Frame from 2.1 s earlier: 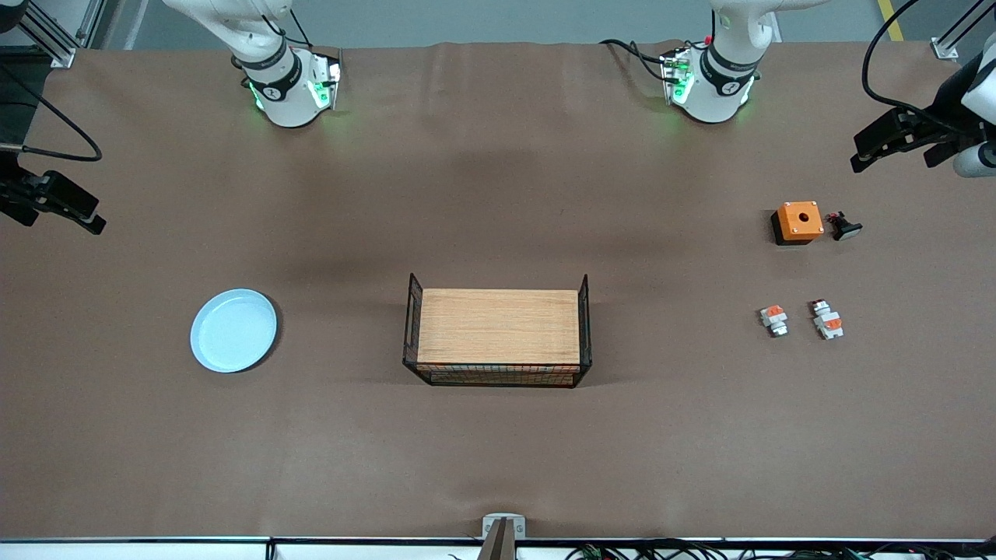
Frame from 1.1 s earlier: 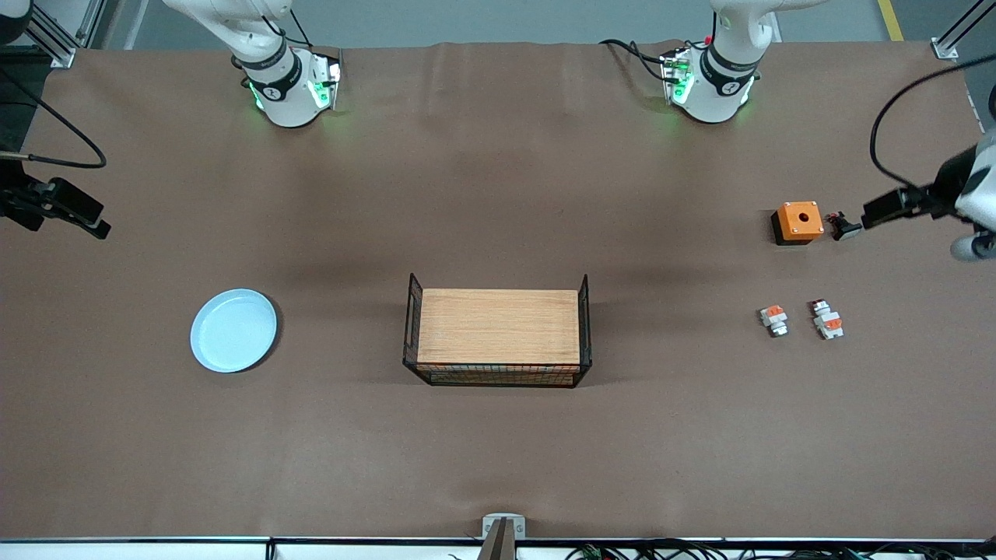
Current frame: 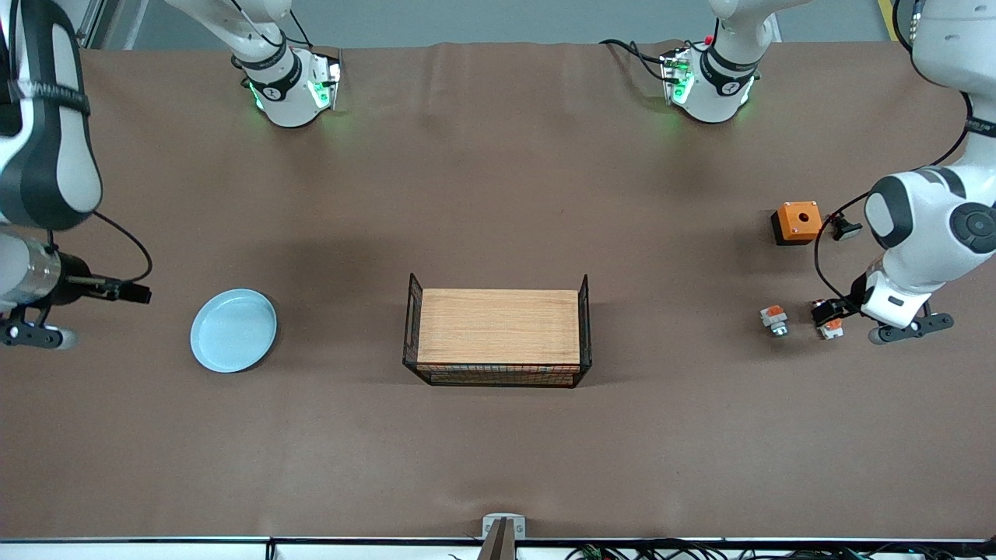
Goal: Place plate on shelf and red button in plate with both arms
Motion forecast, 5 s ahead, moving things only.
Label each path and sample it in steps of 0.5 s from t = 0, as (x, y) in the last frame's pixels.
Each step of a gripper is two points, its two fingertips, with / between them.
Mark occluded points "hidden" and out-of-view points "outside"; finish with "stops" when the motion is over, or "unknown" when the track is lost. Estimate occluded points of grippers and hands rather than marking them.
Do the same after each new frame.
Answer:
light blue plate: (233, 330) (233, 330) (233, 330) (233, 330) (234, 331) (235, 333) (236, 335) (229, 328) (219, 314) (268, 247) (392, 195)
red button with white body: (826, 319) (826, 319) (826, 320) (836, 322) (847, 316) (847, 303) (847, 289) (866, 272) (894, 253) (920, 233) (922, 223)
robot's left gripper: (819, 323)/(859, 313) (808, 327)/(845, 317) (812, 325)/(834, 319) (827, 330)/(844, 326) (849, 320)/(870, 316) (851, 312)/(874, 308) (830, 298)/(853, 291) (853, 273)/(876, 264) (880, 260)/(902, 250) (905, 241)/(928, 229) (907, 232)/(930, 220)
robot's right gripper: (95, 290)/(147, 298) (124, 339)/(170, 343) (149, 345)/(191, 349) (163, 334)/(201, 339) (184, 331)/(210, 335) (192, 333)/(208, 335) (198, 334)/(200, 334) (190, 335)/(192, 335) (168, 311)/(169, 311) (213, 226)/(214, 227) (359, 152)/(360, 153)

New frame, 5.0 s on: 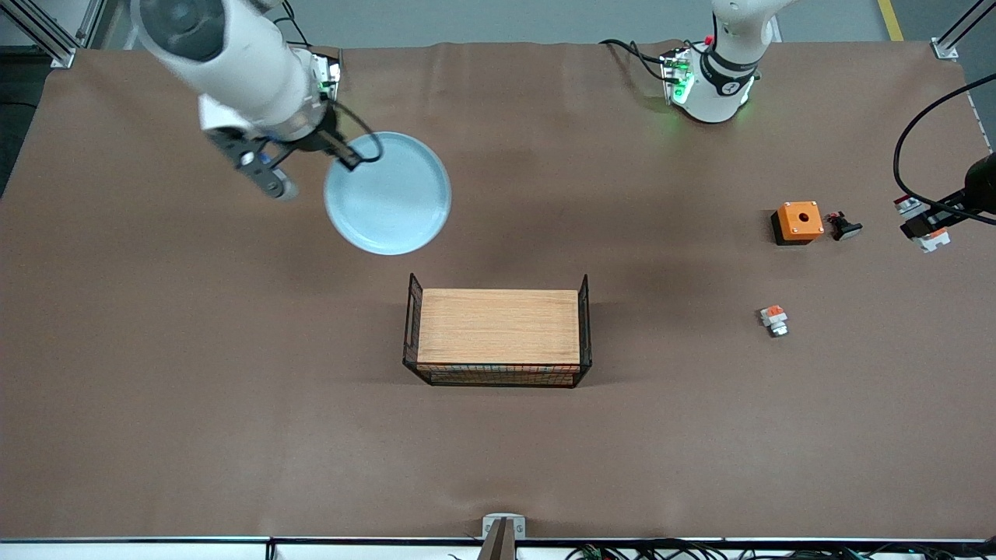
light blue plate: (388, 193) (456, 220) (492, 256) (495, 282) (494, 304) (496, 317) stops
red button with white body: (923, 222) (900, 227) (840, 245) (754, 266) (691, 281) (664, 278) (635, 277) (604, 280) (564, 291) (533, 301) (524, 302)
robot's left gripper: (907, 232)/(930, 220) (885, 234)/(908, 224) (822, 250)/(845, 243) (735, 271)/(758, 268) (682, 285)/(704, 282) (649, 281)/(670, 276) (624, 281)/(644, 274) (593, 284)/(612, 275) (556, 301)/(574, 291) (517, 310)/(535, 300) (503, 308)/(521, 299)
robot's right gripper: (348, 153)/(349, 155) (439, 172)/(440, 173) (480, 208)/(481, 210) (481, 234)/(482, 235) (485, 256)/(486, 257) (488, 271)/(488, 272) (483, 268)/(487, 285) (477, 251)/(487, 295) (454, 201)/(470, 248) (343, 128)/(382, 168) (232, 133)/(281, 156)

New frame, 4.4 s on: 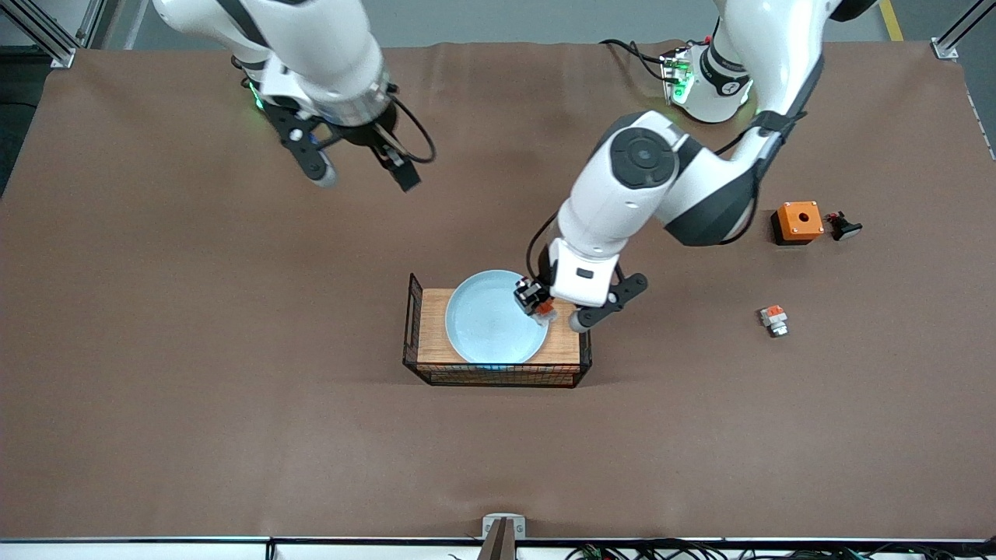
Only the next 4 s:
red button with white body: (535, 300) (527, 301) (518, 302) stops
robot's left gripper: (527, 309)/(544, 298) (505, 309)/(523, 299) (502, 312)/(532, 295) (577, 301)/(623, 274) (771, 236)/(833, 213) (873, 213)/(940, 197) (879, 195)/(949, 183) (832, 187)/(898, 185) (824, 180)/(890, 179)
robot's right gripper: (373, 137)/(406, 181) (265, 123)/(312, 150) (153, 164)/(205, 176) (82, 191)/(141, 195) (38, 223)/(103, 226) (16, 226)/(86, 222) (7, 225)/(76, 222) (29, 229)/(97, 225) (31, 229)/(100, 224)

